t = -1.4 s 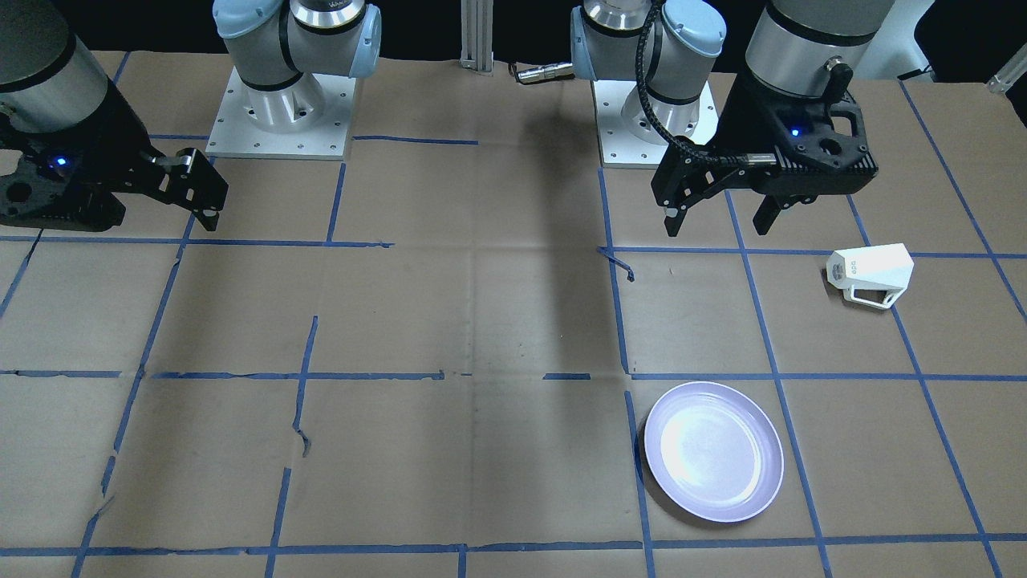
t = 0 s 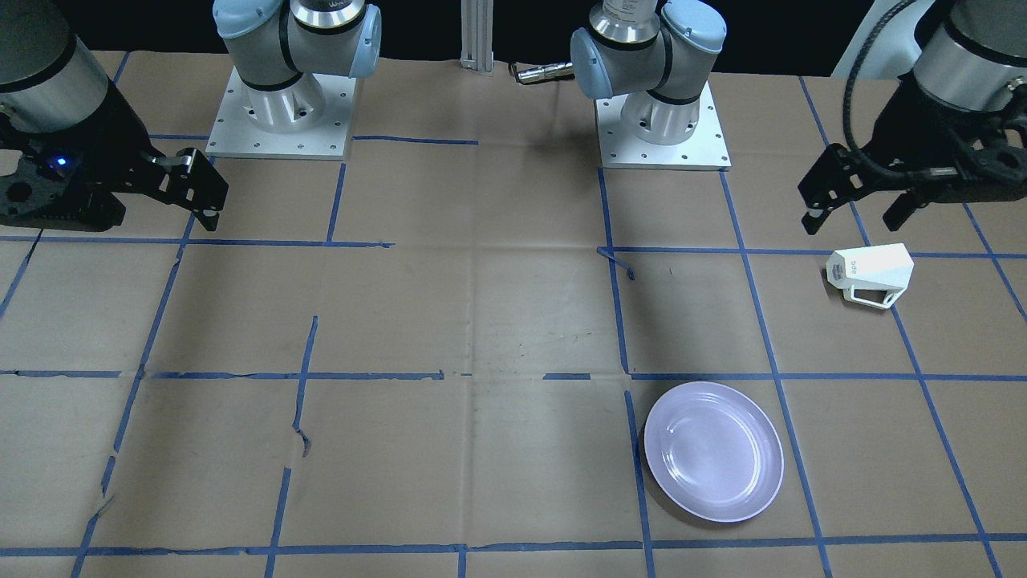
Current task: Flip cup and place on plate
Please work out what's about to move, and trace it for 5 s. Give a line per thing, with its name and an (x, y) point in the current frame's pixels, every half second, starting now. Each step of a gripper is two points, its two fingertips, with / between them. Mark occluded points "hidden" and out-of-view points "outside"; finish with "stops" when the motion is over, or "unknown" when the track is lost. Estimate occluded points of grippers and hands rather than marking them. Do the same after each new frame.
white faceted cup with handle: (870, 273) (870, 273) (870, 273) (870, 273) (870, 273) (870, 273) (879, 273) (892, 273) (901, 270) (874, 288) (839, 320)
robot's left gripper: (881, 227)/(807, 230) (966, 216)/(904, 215) (1002, 225)/(958, 217) (982, 252)/(951, 233) (940, 266)/(920, 240) (909, 270)/(897, 242) (887, 264)/(880, 244) (898, 253)/(896, 250) (916, 242)/(916, 241) (892, 249)/(890, 248) (799, 295)/(797, 293)

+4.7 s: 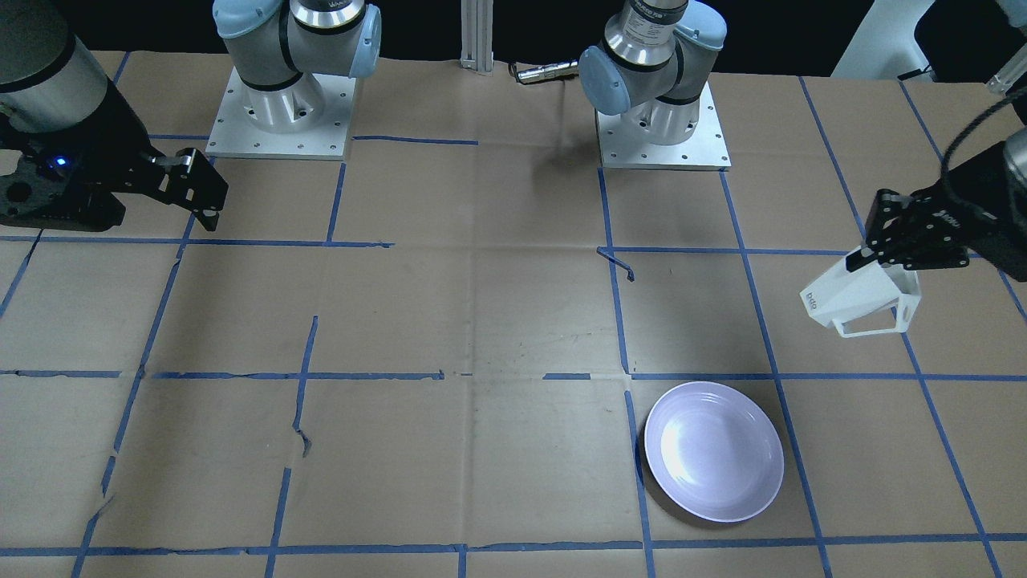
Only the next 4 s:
white faceted cup with handle: (862, 297) (820, 341) (777, 384) (735, 428) (725, 430) stops
robot's left gripper: (851, 268)/(849, 267) (764, 318)/(761, 317) (732, 384)/(729, 383) (715, 411)/(713, 410) (707, 413)/(705, 412) (712, 421)/(690, 408) (732, 425)/(669, 394) (709, 368)/(636, 348) (718, 242)/(639, 231)

